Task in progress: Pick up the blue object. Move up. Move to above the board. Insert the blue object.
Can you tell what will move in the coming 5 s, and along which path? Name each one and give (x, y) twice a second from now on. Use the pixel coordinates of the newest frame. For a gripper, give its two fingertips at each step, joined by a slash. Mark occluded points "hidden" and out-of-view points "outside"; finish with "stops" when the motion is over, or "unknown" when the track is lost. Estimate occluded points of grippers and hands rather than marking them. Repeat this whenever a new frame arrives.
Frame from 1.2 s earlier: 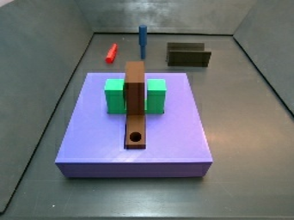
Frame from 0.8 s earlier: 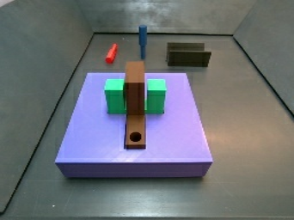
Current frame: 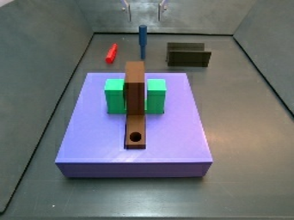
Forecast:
blue peg: (143, 40) (143, 40) (143, 40) (142, 41) (141, 41) (141, 39) (143, 36) (142, 19) hidden hidden hidden
gripper: (159, 19)/(130, 20) (158, 29)/(130, 29) (156, 36)/(129, 36) (148, 39)/(136, 39) (147, 39)/(134, 39) (147, 39)/(135, 39) (149, 35)/(136, 35) (150, 7)/(136, 8) outside outside outside

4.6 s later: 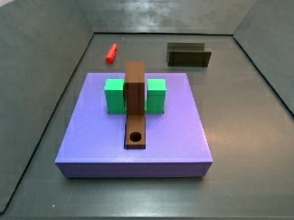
blue peg: hidden hidden (138, 0) (132, 20) (132, 57) (140, 93) (138, 104) (134, 110) (133, 116) (135, 123) (137, 128)
gripper: outside outside outside (147, 1)/(111, 1) (147, 55)/(113, 56) (154, 96)/(125, 98) (153, 104)/(125, 106) (146, 109)/(118, 110) (146, 115)/(120, 116) (146, 122)/(121, 124) (148, 128)/(124, 130)

